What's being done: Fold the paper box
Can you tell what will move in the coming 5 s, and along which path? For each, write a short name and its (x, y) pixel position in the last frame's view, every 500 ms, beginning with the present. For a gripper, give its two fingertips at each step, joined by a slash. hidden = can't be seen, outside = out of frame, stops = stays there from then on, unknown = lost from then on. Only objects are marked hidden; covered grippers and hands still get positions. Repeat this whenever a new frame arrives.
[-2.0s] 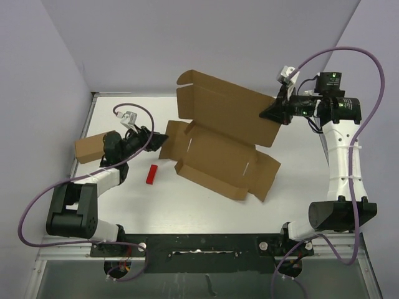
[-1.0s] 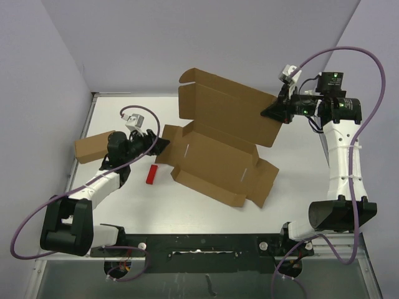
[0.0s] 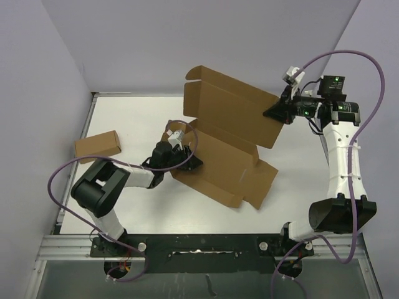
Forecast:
brown cardboard box with flaps: (223, 138) (222, 141) (220, 143) (221, 142) (223, 128) (226, 118) (231, 107) (232, 107) (233, 112) (234, 114) (233, 116)
robot's left gripper: (198, 162)/(202, 162) (207, 147)/(211, 147) (209, 146)/(213, 147) (208, 152)/(214, 151) (214, 133)/(220, 129) (220, 128)/(225, 124) (222, 126)/(222, 125) (222, 123)/(222, 123) (230, 133)/(231, 131) (234, 138)/(235, 135) (240, 141)/(240, 140)
robot's right gripper: (264, 112)/(265, 112) (270, 109)/(271, 108) (261, 118)/(262, 117) (259, 121)/(260, 121) (267, 108)/(268, 107) (264, 110)/(264, 109) (262, 114)/(262, 114) stops

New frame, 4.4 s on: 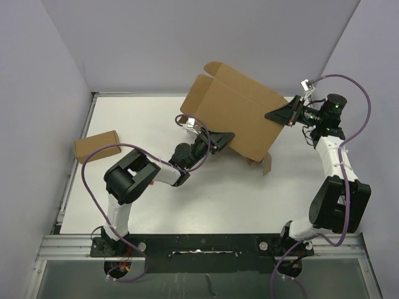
brown cardboard box with flaps: (234, 114) (233, 116) (234, 116) (235, 116) (235, 115) (235, 114) (235, 106) (234, 104) (231, 116) (231, 119) (230, 124)
robot's left gripper: (233, 136)/(234, 134) (240, 142)/(240, 141) (237, 143)/(238, 142) (215, 141)/(216, 138) (212, 134)/(213, 131) (210, 126)/(210, 125) (203, 129)/(205, 126) (165, 130)/(174, 131) (152, 141)/(169, 141) (154, 135)/(170, 135) (159, 132)/(171, 132)
robot's right gripper: (265, 115)/(265, 115) (264, 116)/(264, 116) (263, 116)/(264, 116) (263, 116)/(263, 116) (263, 116)/(263, 116) (264, 116)/(264, 116) (269, 103)/(269, 103) (273, 97)/(274, 97) (272, 101)/(272, 101) (271, 104)/(271, 103) (267, 108)/(268, 108)

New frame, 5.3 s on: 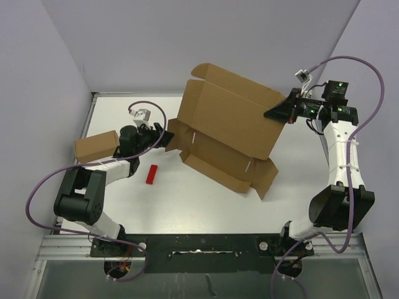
robot's left gripper: (163, 133)/(173, 134) (146, 141)/(156, 140) (149, 129)/(154, 128) (171, 135)/(176, 136) (176, 144)/(181, 148) (178, 143)/(186, 151) (179, 144)/(187, 154) (177, 151)/(183, 161) (180, 149)/(188, 160) (183, 146)/(192, 156) (185, 144)/(192, 149)
robot's right gripper: (264, 114)/(264, 113) (264, 117)/(264, 117) (263, 119)/(264, 118) (263, 119)/(264, 119) (263, 123)/(263, 122) stops

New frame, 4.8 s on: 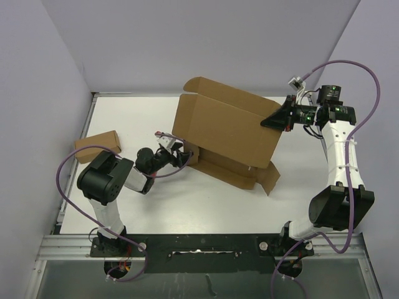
brown cardboard box with flaps: (226, 133) (226, 131) (225, 128) (224, 125) stops
robot's left gripper: (183, 144)/(193, 152) (189, 145)/(189, 145) (187, 143)/(189, 144) (186, 139)/(191, 142) (188, 139)/(189, 139) (184, 141)/(189, 143) (181, 138)/(190, 142) (186, 139)/(187, 140) (177, 138)/(189, 142) (149, 120)/(165, 123) (154, 92)/(164, 96)
robot's right gripper: (260, 123)/(261, 122) (260, 123)/(261, 122) (257, 118)/(257, 118) (256, 116)/(256, 116) (256, 116)/(256, 116) (256, 116)/(256, 115) (256, 116)/(256, 115) (256, 116)/(256, 115) (258, 115)/(259, 115) (260, 114)/(260, 113) (263, 103)/(263, 103)

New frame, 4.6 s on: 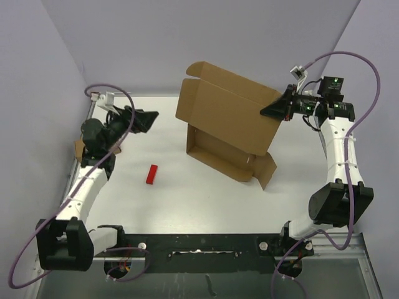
brown cardboard box with flaps: (228, 123) (225, 124) (223, 125) (220, 126) (219, 128) (215, 129) (210, 129) (202, 126) (203, 127) (204, 127) (207, 124)
robot's left gripper: (144, 111)/(158, 113) (157, 91)/(168, 97) (167, 84)/(177, 91) (178, 87)/(181, 91) (180, 91)/(180, 91) (174, 102)/(175, 102) (165, 107)/(165, 107) stops
robot's right gripper: (261, 111)/(261, 111) (262, 103)/(262, 103) (258, 108)/(258, 107) (256, 110)/(256, 109) (256, 110)/(256, 109) (254, 114)/(256, 110) (267, 125)/(274, 116) (251, 151)/(262, 143) (251, 144)/(261, 138) (250, 142)/(253, 140) (255, 137)/(255, 137)

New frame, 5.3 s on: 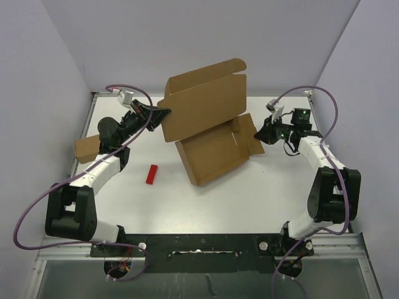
brown cardboard box with flaps: (210, 122) (211, 128) (212, 136) (214, 138) (215, 139) (215, 141) (214, 143) (213, 144) (212, 146) stops
robot's left gripper: (170, 109)/(170, 109) (174, 112)/(175, 113) (177, 118)/(177, 118) stops
robot's right gripper: (254, 136)/(255, 135) (250, 139)/(251, 138) (246, 148)/(250, 144) (266, 141)/(269, 139) (265, 149)/(266, 150) (251, 150)/(251, 150) (246, 153)/(248, 152) (244, 159)/(246, 157) (242, 162)/(244, 160) (239, 164)/(244, 162) (232, 165)/(238, 163)

